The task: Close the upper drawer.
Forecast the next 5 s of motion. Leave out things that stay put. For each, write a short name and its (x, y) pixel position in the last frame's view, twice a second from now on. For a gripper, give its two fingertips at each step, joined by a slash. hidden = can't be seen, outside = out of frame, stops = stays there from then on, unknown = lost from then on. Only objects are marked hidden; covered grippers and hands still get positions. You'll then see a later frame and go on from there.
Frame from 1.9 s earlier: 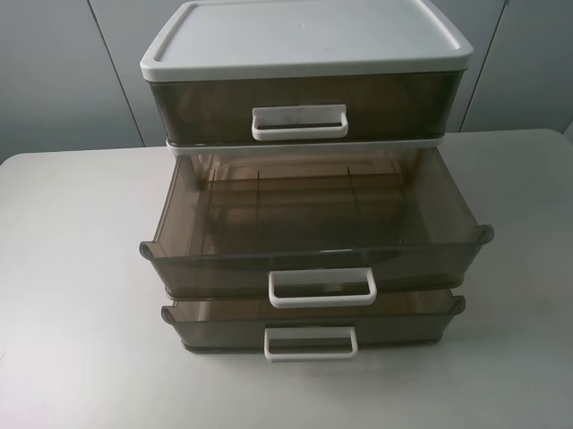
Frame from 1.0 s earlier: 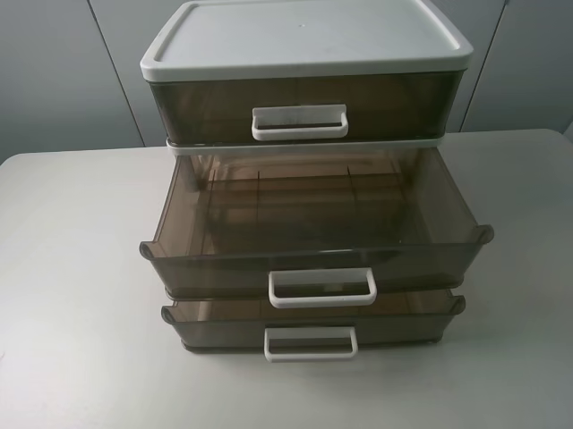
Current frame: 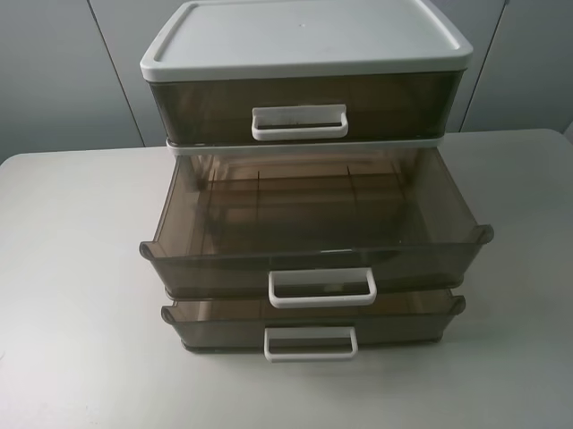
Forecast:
translucent brown drawer with white handle: (312, 208) (312, 208) (312, 208) (312, 208) (312, 208) (312, 208) (312, 208) (313, 200) (314, 187) (311, 169) (309, 153)
black robot gripper: outside outside outside (386, 175)/(380, 287) (361, 245)/(384, 388) (341, 274)/(378, 427) (324, 276)/(367, 427) (307, 262)/(346, 410) (299, 240)/(332, 382) (298, 217)/(326, 350) (300, 189)/(324, 311)

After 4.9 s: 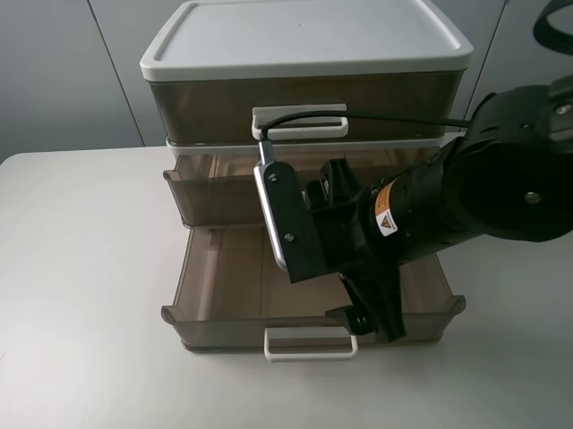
translucent brown drawer with white handle: (309, 154) (307, 148) (306, 141) (305, 139) stops
black robot gripper: (301, 191)/(325, 314) (297, 177)/(317, 294) (293, 162)/(310, 275) (308, 159)/(314, 270) (324, 169)/(318, 282) (317, 173)/(307, 284) (316, 171)/(308, 278) (335, 156)/(320, 267) (469, 150)/(434, 265) outside outside

